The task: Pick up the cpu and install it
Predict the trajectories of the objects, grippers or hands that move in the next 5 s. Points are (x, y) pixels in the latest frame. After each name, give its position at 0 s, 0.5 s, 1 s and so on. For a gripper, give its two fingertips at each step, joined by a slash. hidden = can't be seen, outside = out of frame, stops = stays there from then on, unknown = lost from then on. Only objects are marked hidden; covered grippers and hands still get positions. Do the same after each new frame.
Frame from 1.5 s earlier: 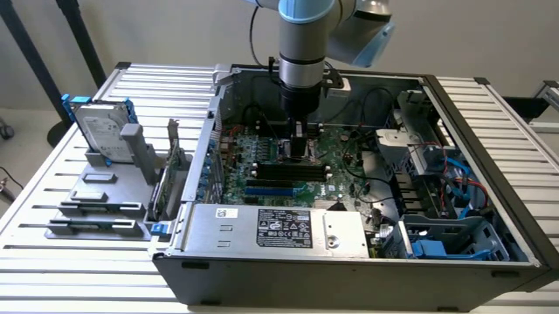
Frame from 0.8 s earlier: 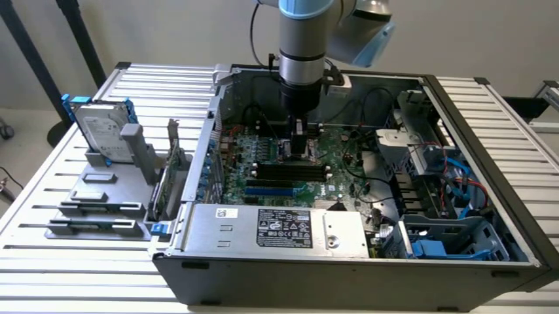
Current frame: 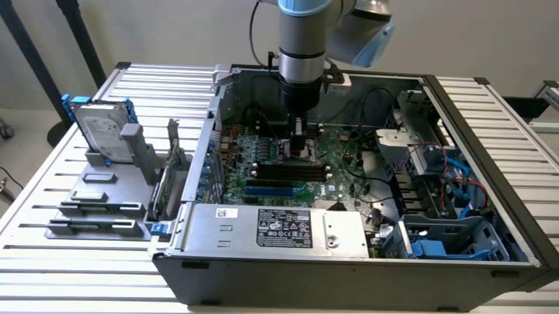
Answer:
gripper: (295, 157)/(294, 142) (294, 151)/(293, 143) (289, 145)/(289, 144) (282, 145)/(282, 144) (276, 144)/(276, 144) (276, 144)/(276, 144) (276, 144)/(276, 144) (277, 144)/(277, 144) (286, 141)/(286, 140) (297, 137)/(297, 136) (308, 132)/(308, 132)

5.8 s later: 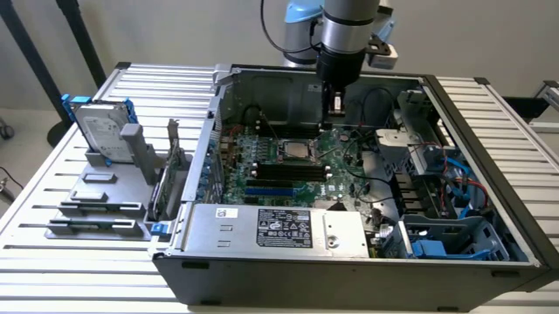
metal CPU socket load plate: (325, 144) (325, 144) (325, 144) (325, 144) (325, 144) (325, 144) (324, 143) (322, 141) (320, 140) (315, 138) (304, 144)
gripper: (326, 128)/(326, 128) (337, 128)/(337, 127) (347, 128)/(347, 128) (349, 132)/(349, 132) (348, 136)/(348, 136) (347, 138)/(347, 138) (345, 139)/(344, 139) (337, 138)/(337, 138) (331, 137)/(331, 137) (324, 137)/(324, 137) (316, 136)/(316, 136)

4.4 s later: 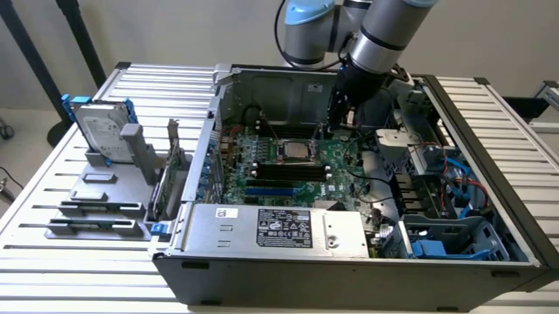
metal CPU socket load plate: (317, 139) (306, 142) (297, 148) stops
gripper: (326, 137)/(326, 137) (317, 136)/(317, 136) (310, 136)/(310, 135) (304, 136)/(304, 136) (296, 136)/(296, 136) (291, 136)/(291, 136) (286, 138)/(286, 138) (284, 140)/(284, 140) (282, 141)/(282, 141) stops

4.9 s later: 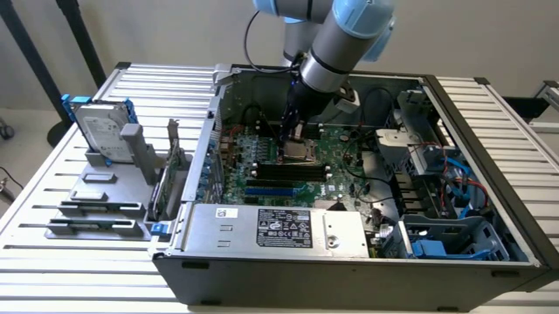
gripper: (280, 144)/(280, 144) (279, 145)/(279, 144) (279, 145)/(279, 144) (279, 145)/(279, 145) (279, 146)/(279, 146) (279, 146)/(279, 146) (279, 144)/(279, 144) (279, 144)/(279, 143) (278, 143)/(278, 142) (272, 142)/(272, 142) (264, 141)/(264, 141)

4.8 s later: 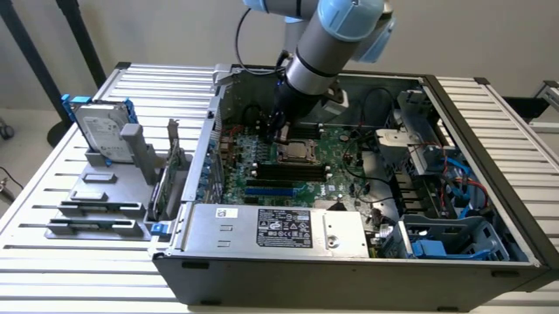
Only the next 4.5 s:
gripper: (267, 142)/(267, 142) (260, 140)/(260, 139) (258, 138)/(258, 138) (258, 138)/(258, 138) (258, 138)/(258, 138) (256, 137)/(256, 137) (256, 134)/(256, 134) (256, 131)/(256, 130) (257, 128)/(257, 128) (259, 126)/(259, 126)

